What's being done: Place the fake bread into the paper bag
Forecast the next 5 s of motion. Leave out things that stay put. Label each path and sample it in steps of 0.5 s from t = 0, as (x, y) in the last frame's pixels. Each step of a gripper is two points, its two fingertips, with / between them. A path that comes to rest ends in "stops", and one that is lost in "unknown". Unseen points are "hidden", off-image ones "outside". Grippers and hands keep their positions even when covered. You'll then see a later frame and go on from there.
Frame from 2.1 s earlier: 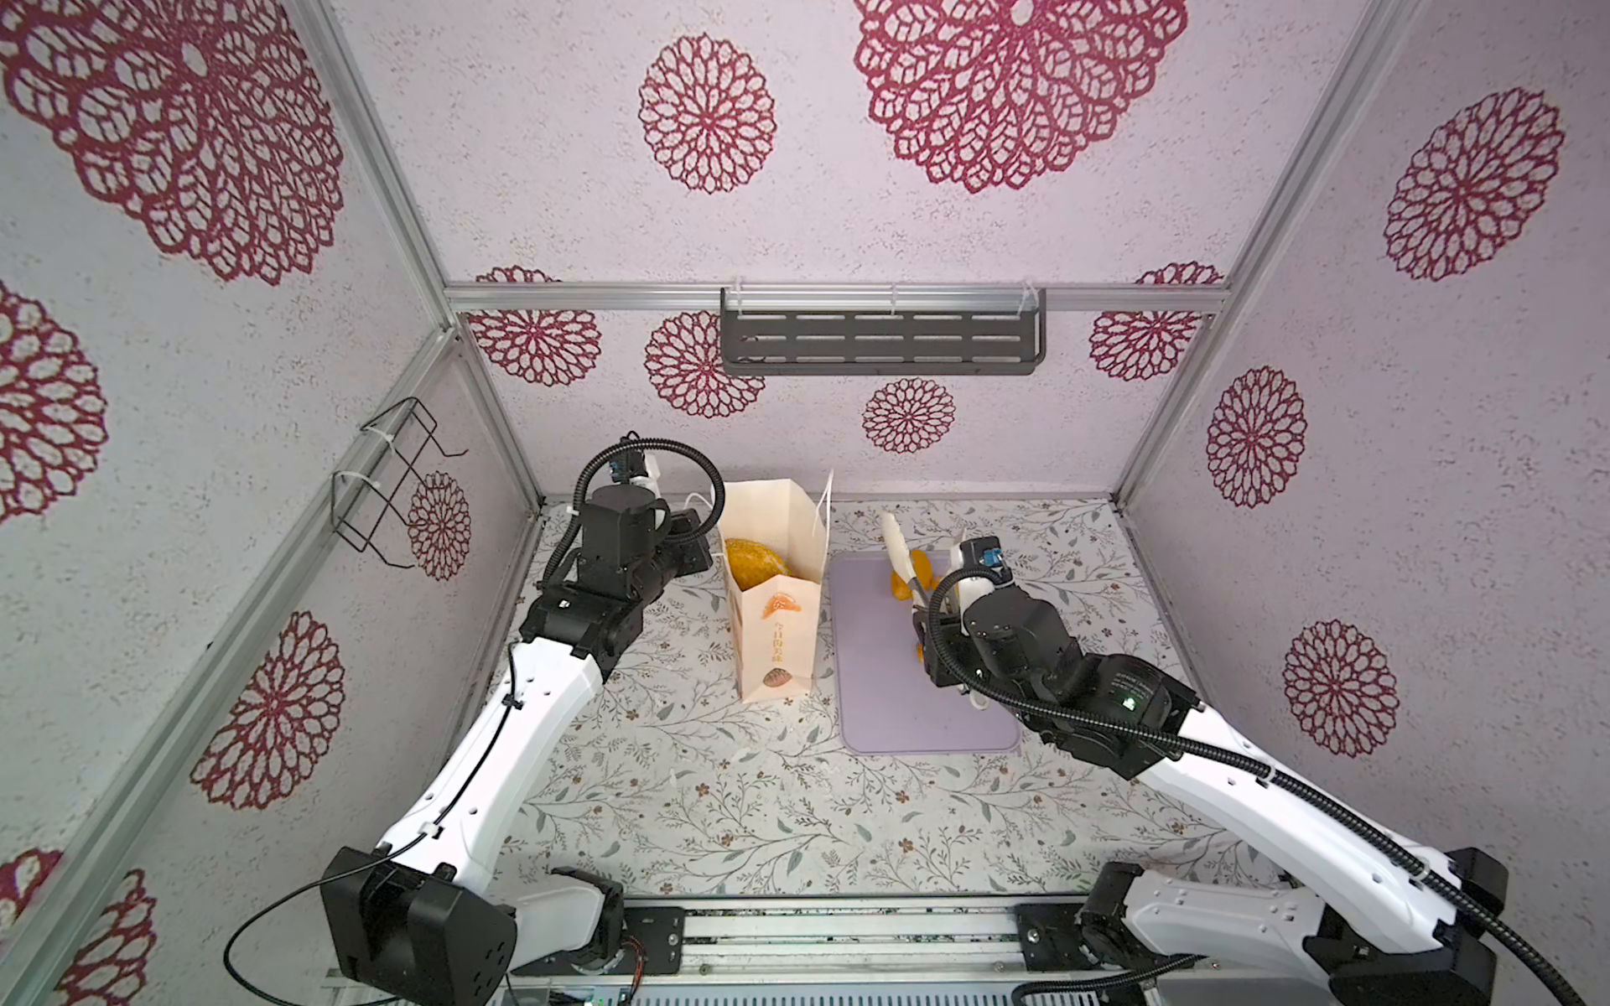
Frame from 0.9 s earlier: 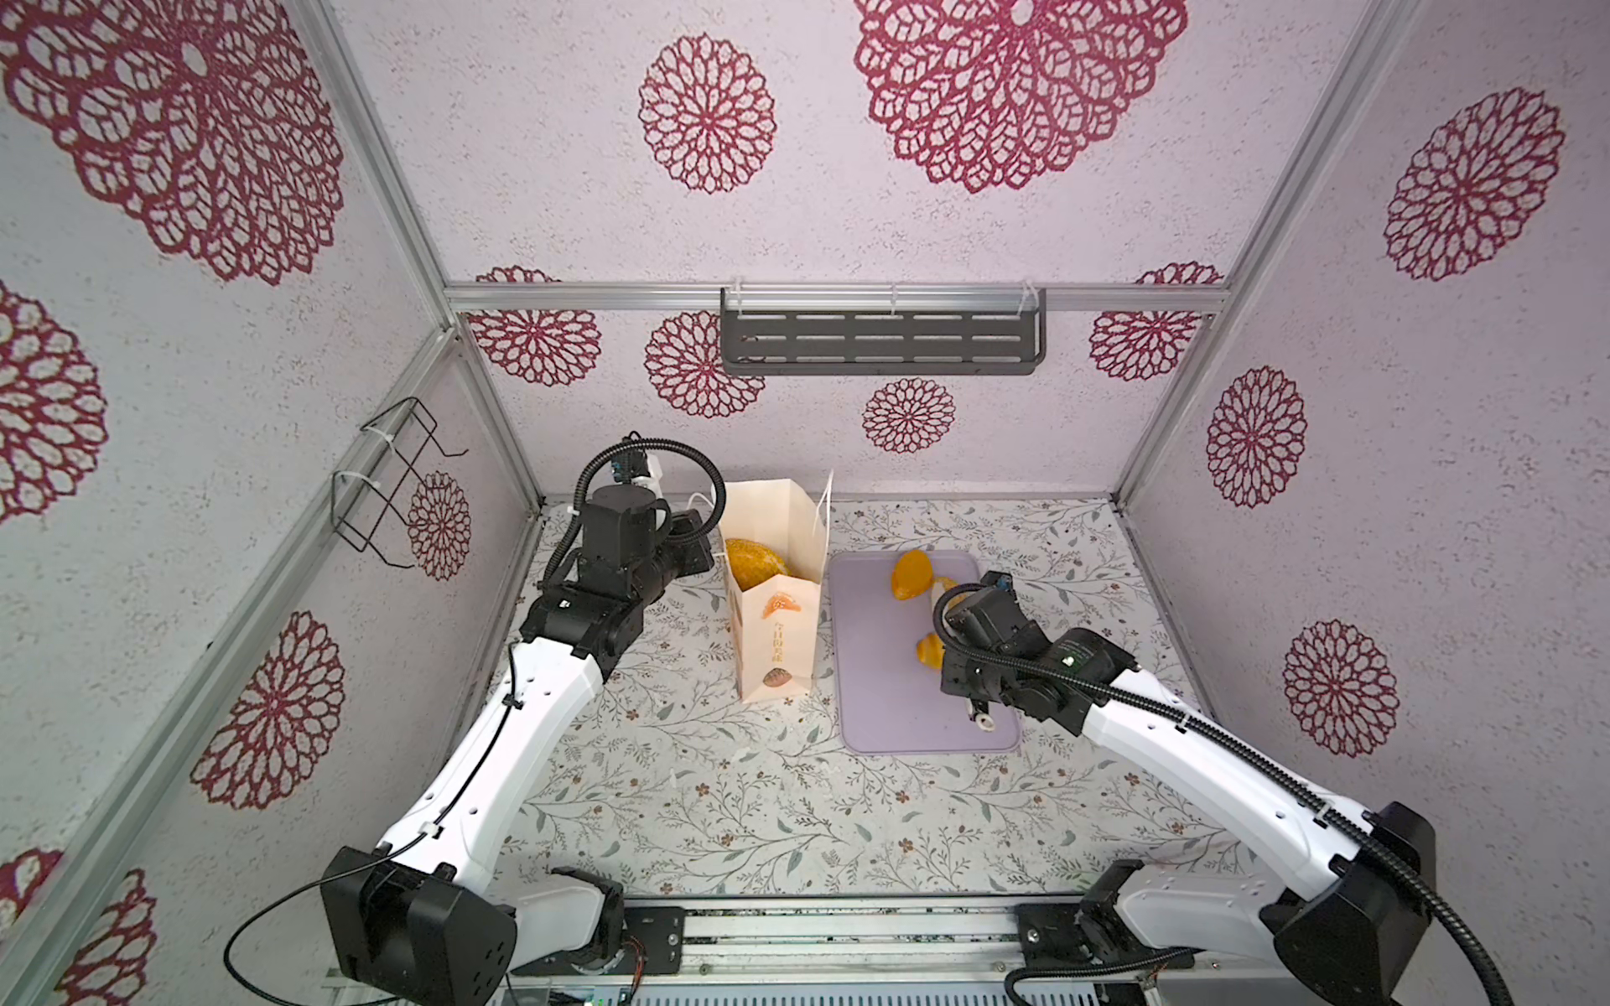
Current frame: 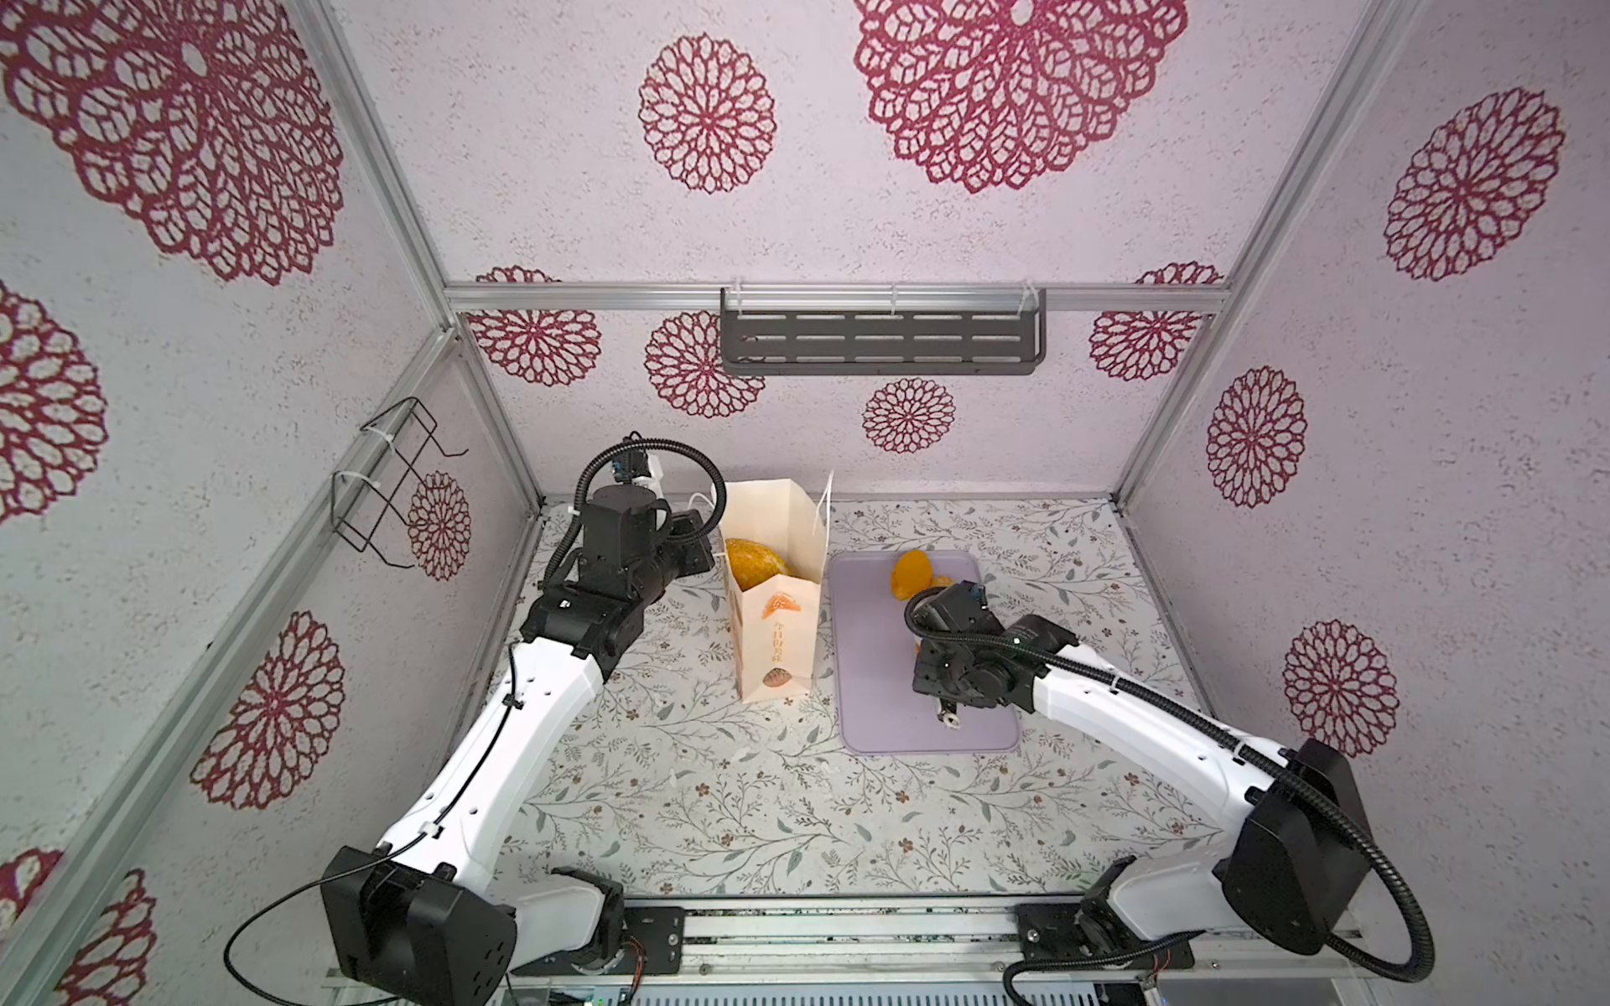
round yellow bread roll: hidden hidden (936, 651) (936, 651) (936, 651) (931, 644) (916, 634) (913, 611) (911, 576) (909, 542) (901, 507)
white-tipped tongs: (946, 672) (944, 679) (945, 682) (943, 682) (943, 682) (946, 679) (941, 674) (943, 661) (943, 636) (943, 606) (938, 574)
robot's right gripper: (922, 671)/(953, 680) (924, 685)/(955, 694) (931, 684)/(962, 693) (930, 683)/(956, 690) (932, 685)/(949, 691) (934, 686)/(949, 691) (924, 680)/(939, 683) (929, 670)/(943, 672) (926, 640)/(940, 642) (926, 610)/(940, 610) (925, 581)/(939, 581)

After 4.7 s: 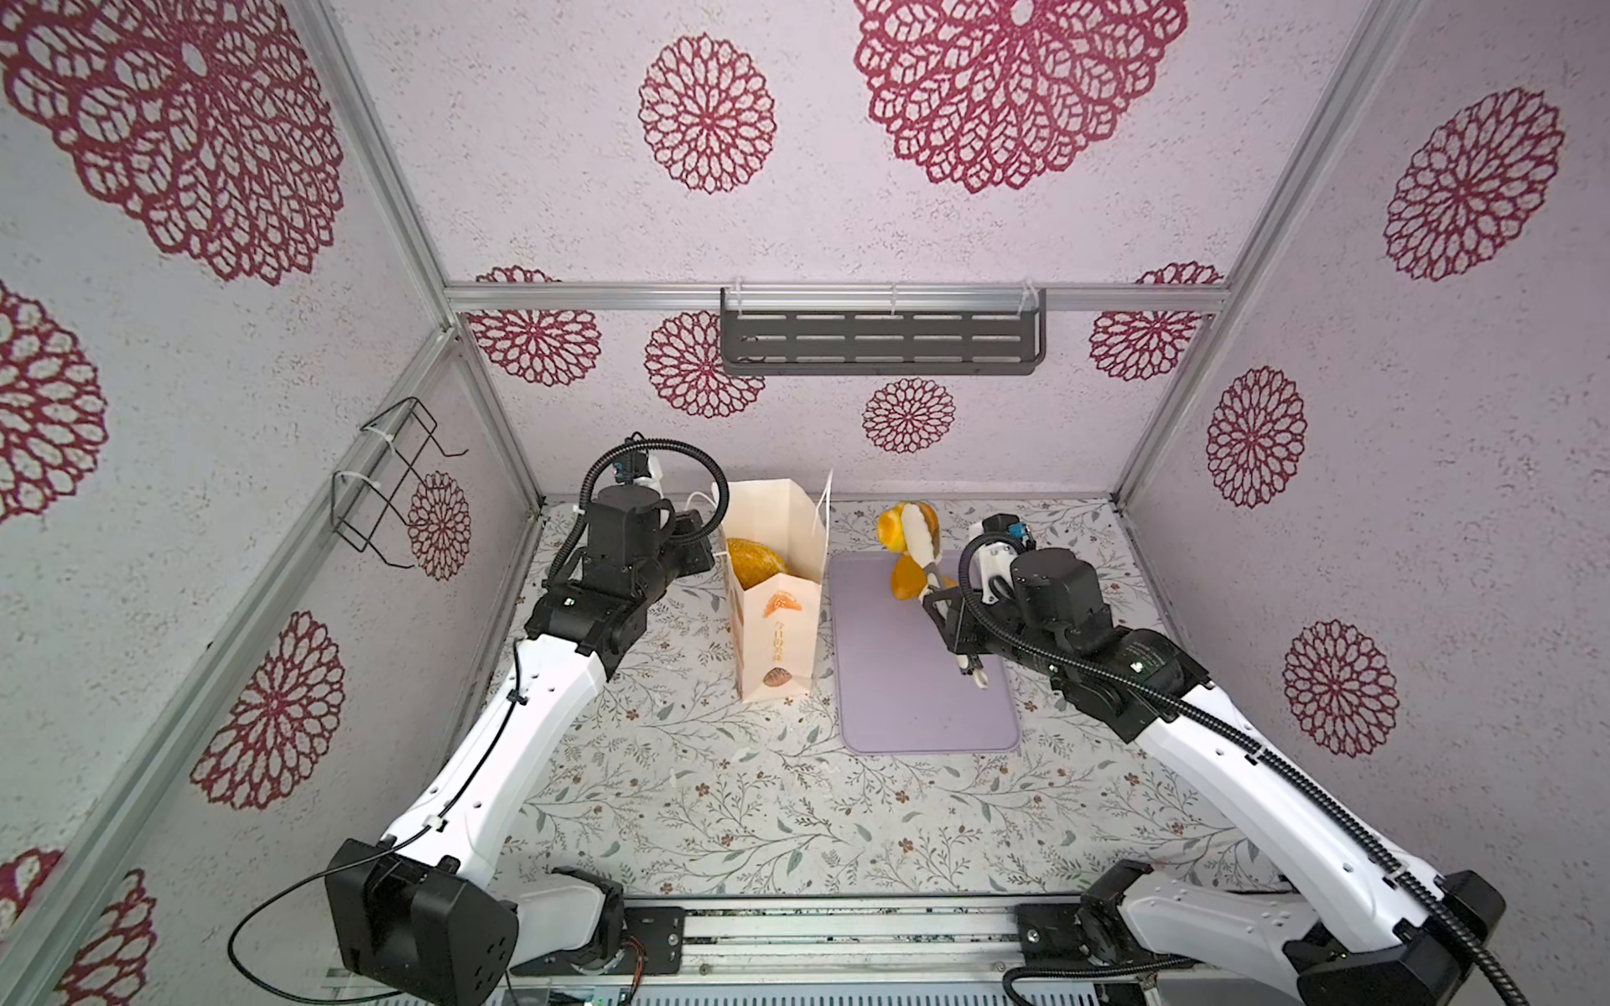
round yellow bread roll: (908, 528) (897, 492) (881, 463) (854, 446) (793, 460) (770, 486) (766, 505) (773, 534) (786, 558) stops
white-tipped tongs: (943, 594) (935, 561) (923, 533) (900, 519) (848, 532) (826, 550) (818, 561) (816, 568) (823, 561) (840, 546) (874, 541)
robot's right gripper: (926, 601)/(940, 601) (921, 570)/(935, 569) (903, 542)/(917, 541) (880, 528)/(895, 527) (830, 544)/(845, 540) (809, 562)/(824, 558) (801, 573)/(816, 569) (798, 582)/(824, 576) (801, 580)/(825, 574) (820, 556)/(842, 549) (847, 560)/(871, 552)

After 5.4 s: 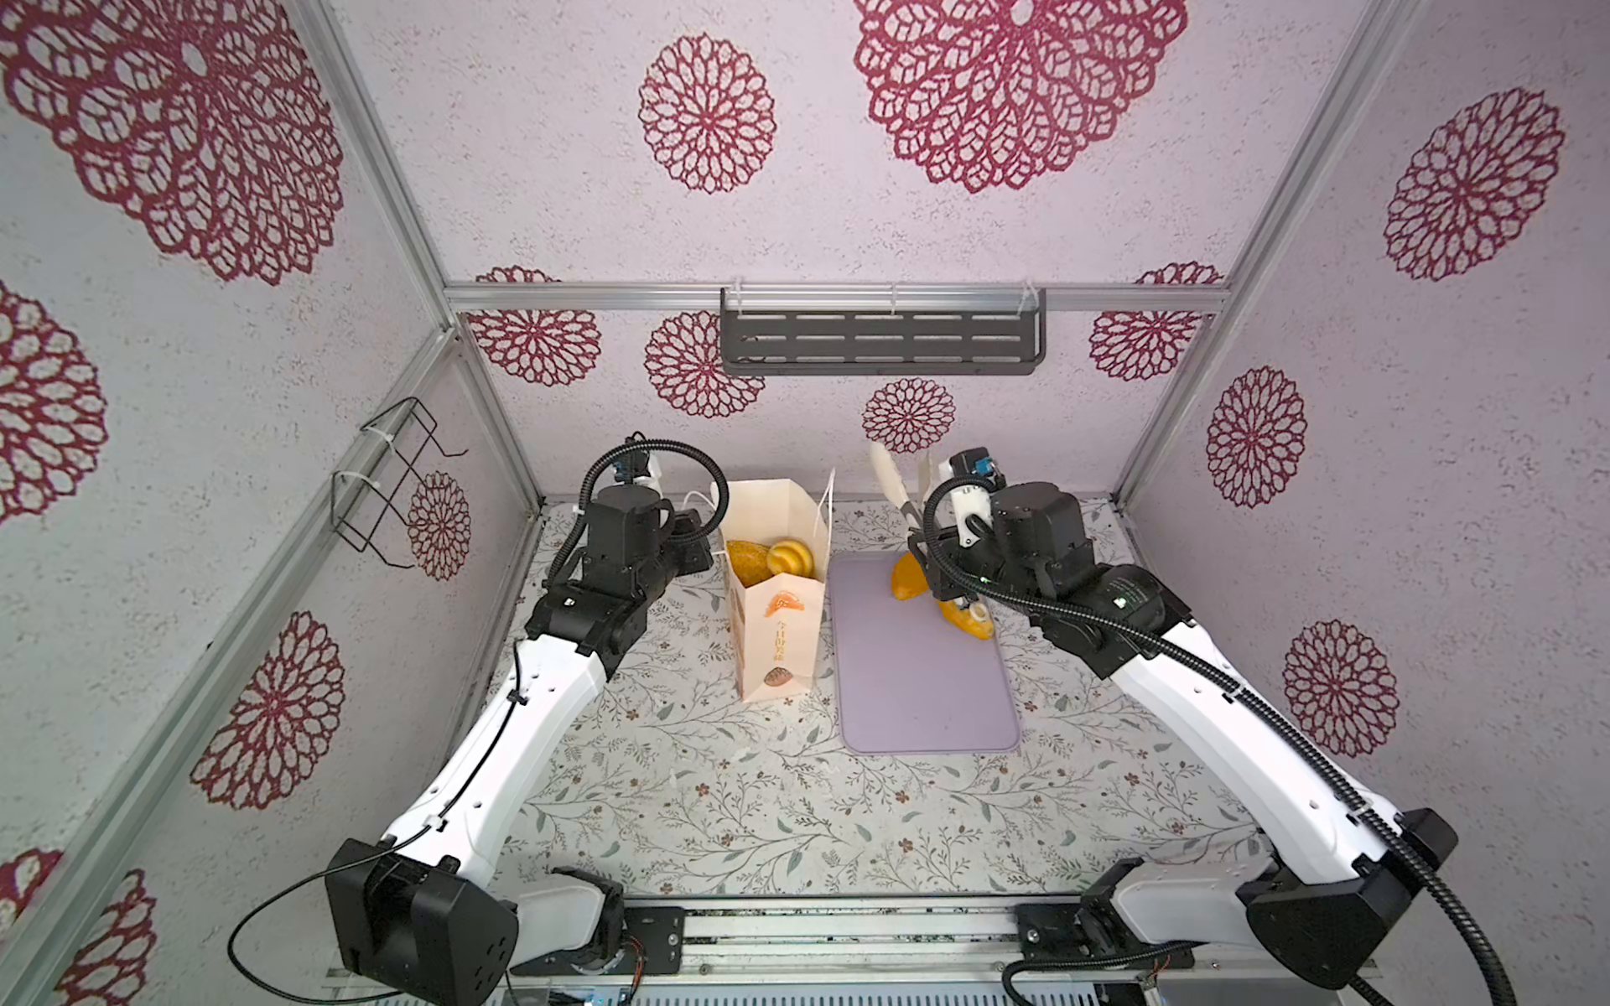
white-tipped tongs: (928, 523) (958, 544) (985, 565) (997, 585) (999, 601) (994, 619) (999, 626) stops
robot's right gripper: (908, 543)/(933, 536) (946, 562)/(973, 552) (982, 584)/(1007, 575) (993, 605)/(1017, 595) (994, 625)/(1016, 615) (989, 639)/(1011, 628) (985, 655)/(1005, 645) (989, 646)/(1010, 635) (982, 650)/(999, 641) (975, 649)/(987, 643) (975, 655)/(987, 651)

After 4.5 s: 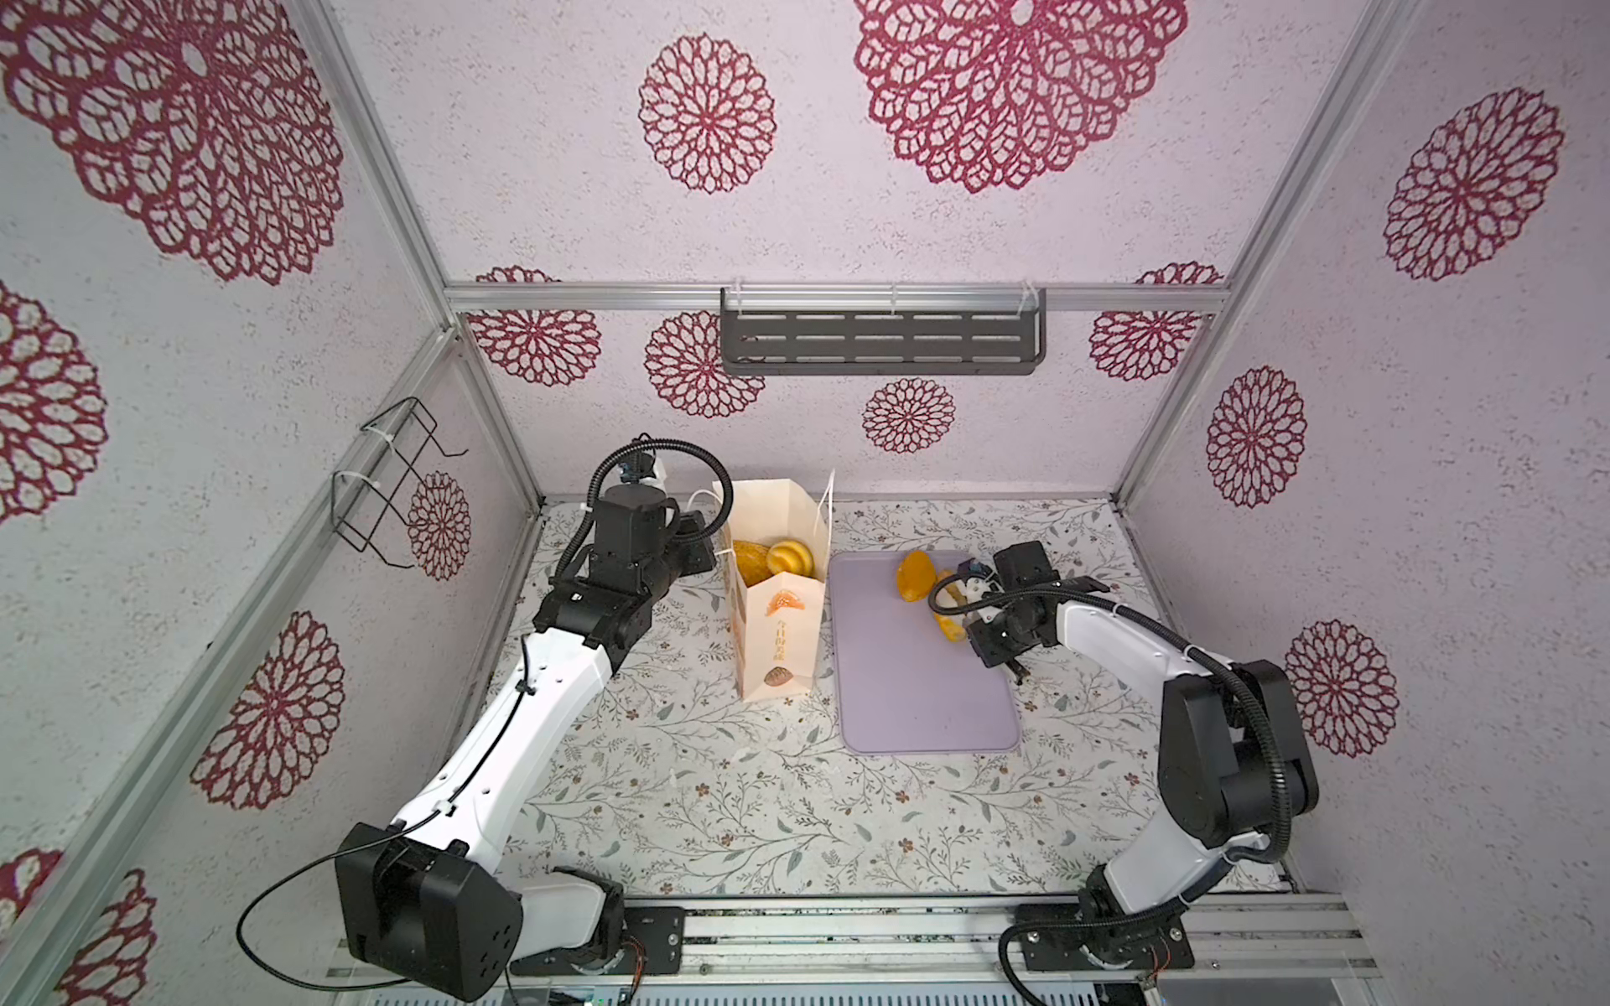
long ridged bread loaf: (956, 609) (954, 607) (959, 602) (941, 621) (958, 673) (958, 653) stops
white-tipped tongs: (989, 629) (991, 633) (1001, 640) (1004, 643) (1006, 639) (1002, 658) (1006, 673) (1001, 684) (1001, 699) (991, 697) (986, 697)
robot's right gripper: (975, 649)/(987, 643) (975, 655)/(987, 651) (978, 656)/(991, 654) (982, 664)/(995, 662) (979, 652)/(992, 651) (979, 674)/(998, 673) (984, 685)/(1003, 690) (984, 687)/(1001, 700) (986, 700)/(999, 719) (976, 697)/(988, 716) (970, 695)/(983, 714)

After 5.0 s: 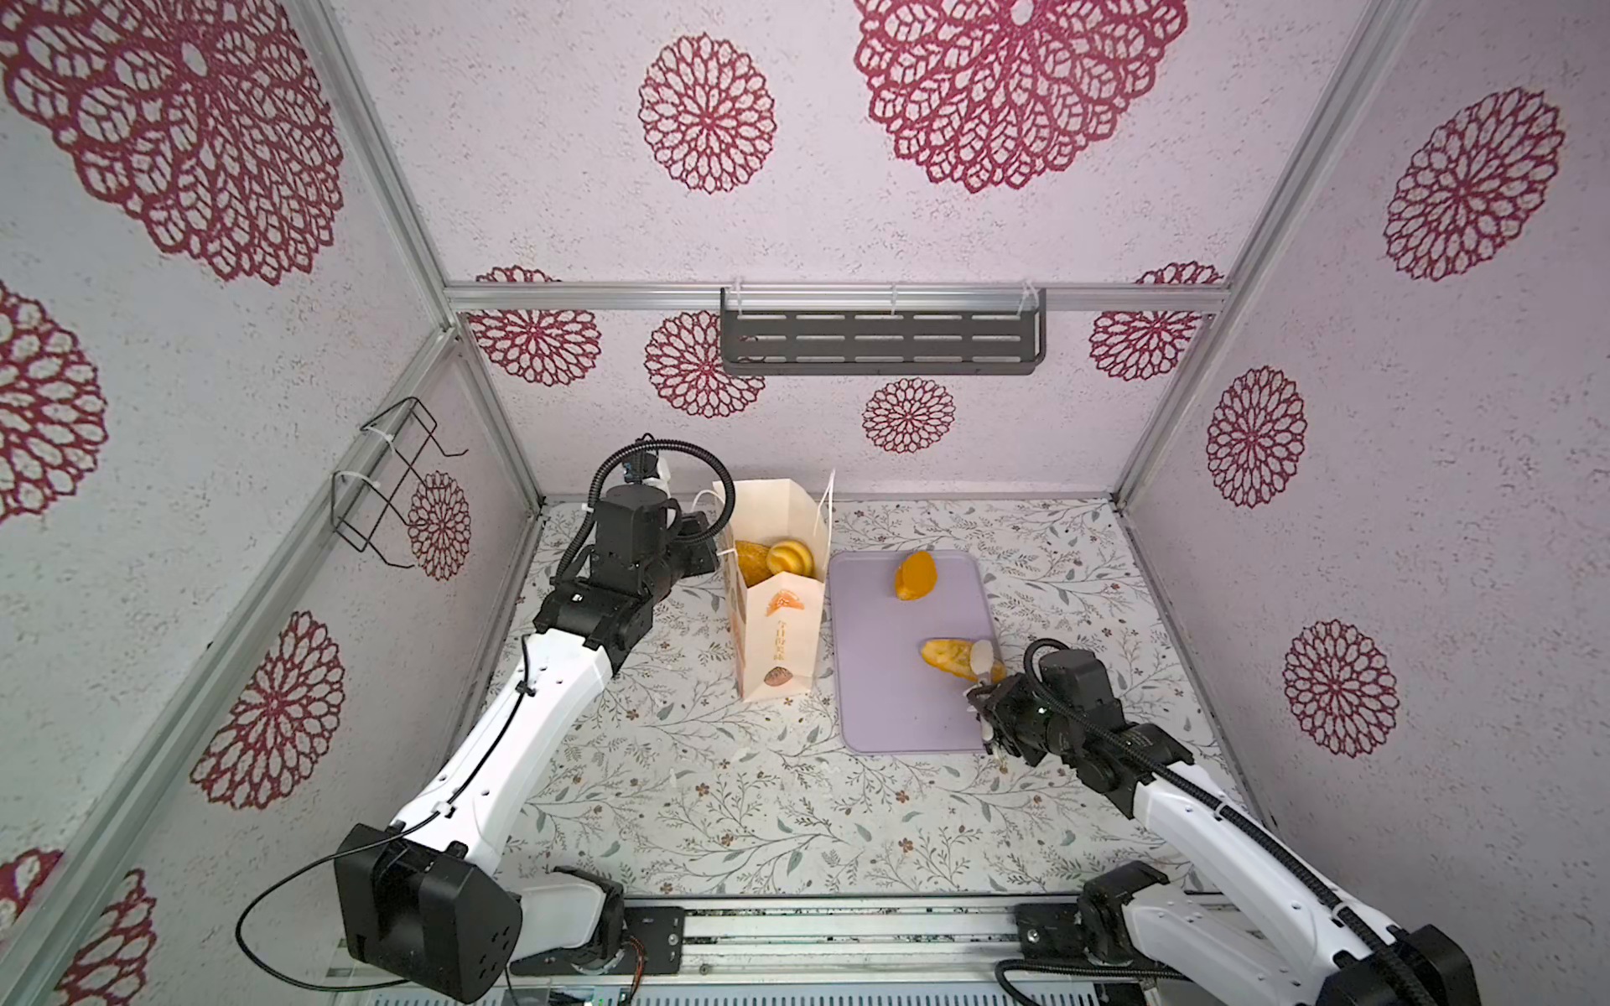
long ridged bread loaf: (961, 659) (961, 661) (963, 661) (965, 654) (970, 632) (973, 623) stops
white-tipped tongs: (986, 697) (984, 702) (987, 706) (992, 698) (991, 679) (987, 669) (993, 652) (997, 638) (990, 634) stops
robot's right gripper: (970, 695)/(983, 714) (969, 693)/(980, 709) (974, 706)/(980, 717) (976, 701)/(981, 712) (978, 679)/(984, 689) (972, 667)/(985, 685) (983, 661)/(997, 682) (981, 639)/(993, 661) (976, 627)/(985, 650) (962, 628)/(970, 648) (962, 633)/(966, 645)

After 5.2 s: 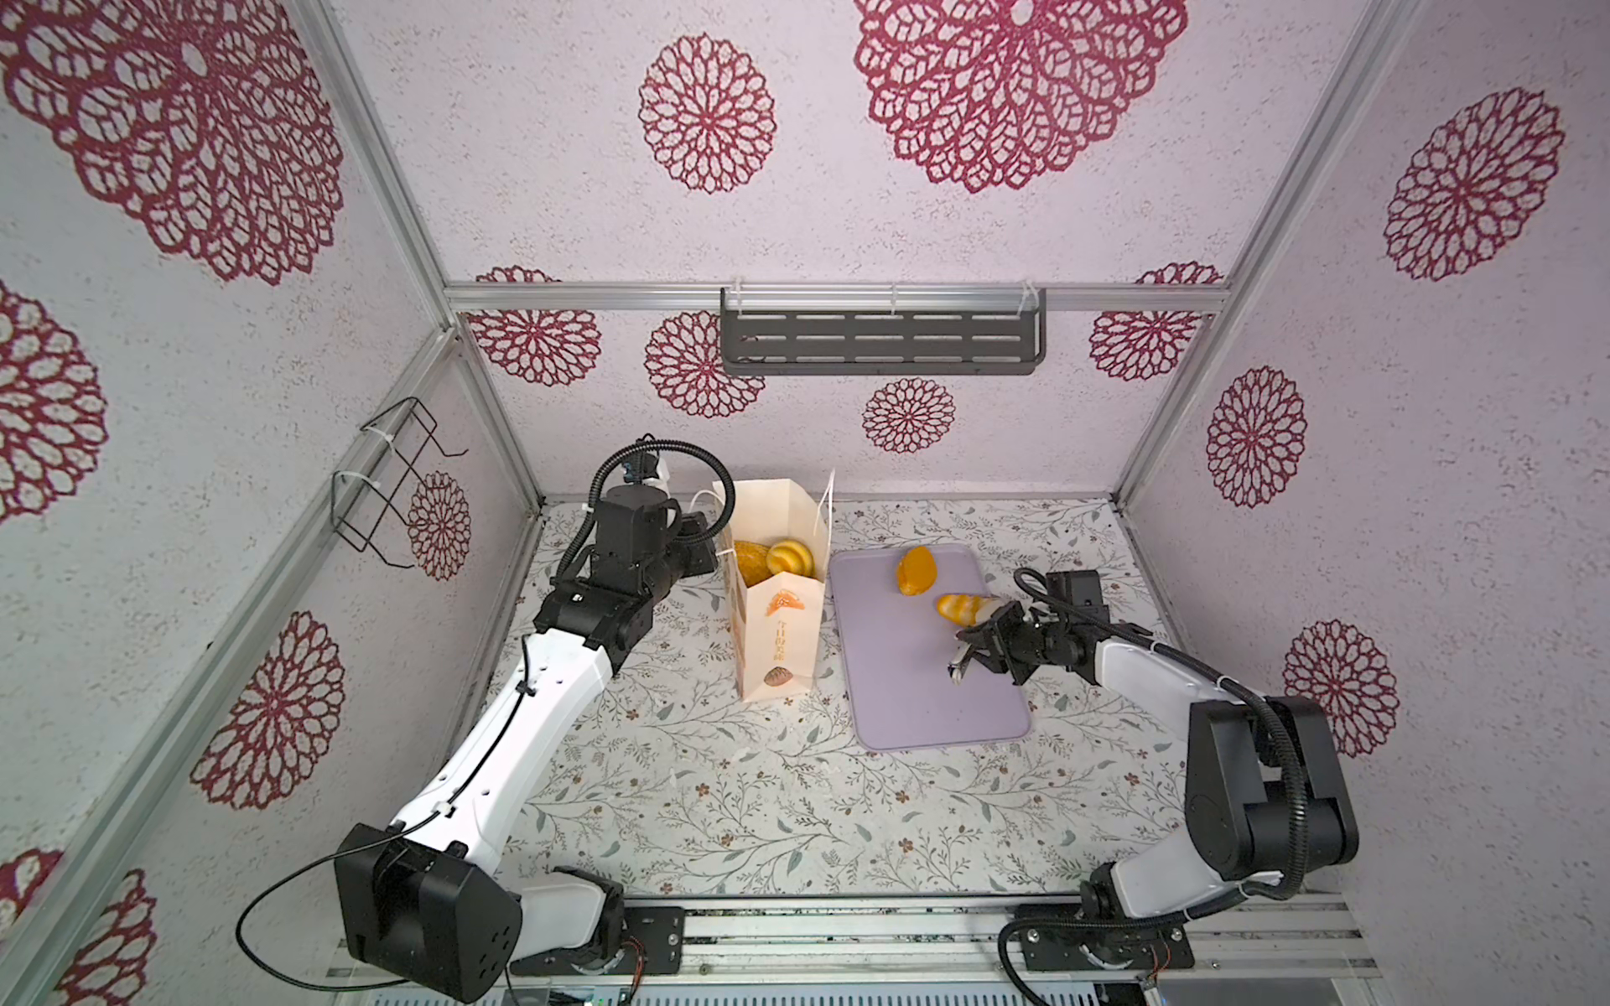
long ridged bread loaf: (976, 611) (979, 596) (977, 567) (972, 516) (942, 460) (854, 440) (807, 471) (772, 513) (772, 523) (785, 546) (787, 551)
white-tipped tongs: (976, 639) (981, 630) (977, 617) (972, 586) (947, 548) (870, 535) (831, 556) (804, 584) stops
robot's right gripper: (960, 635)/(964, 646) (967, 625)/(972, 636) (966, 620)/(972, 630) (955, 584)/(962, 593) (931, 552)/(939, 559) (852, 541)/(863, 544) (806, 569)/(819, 570) (791, 603)/(806, 600) (794, 606)/(809, 603) (793, 595)/(820, 589) (794, 581)/(821, 575)

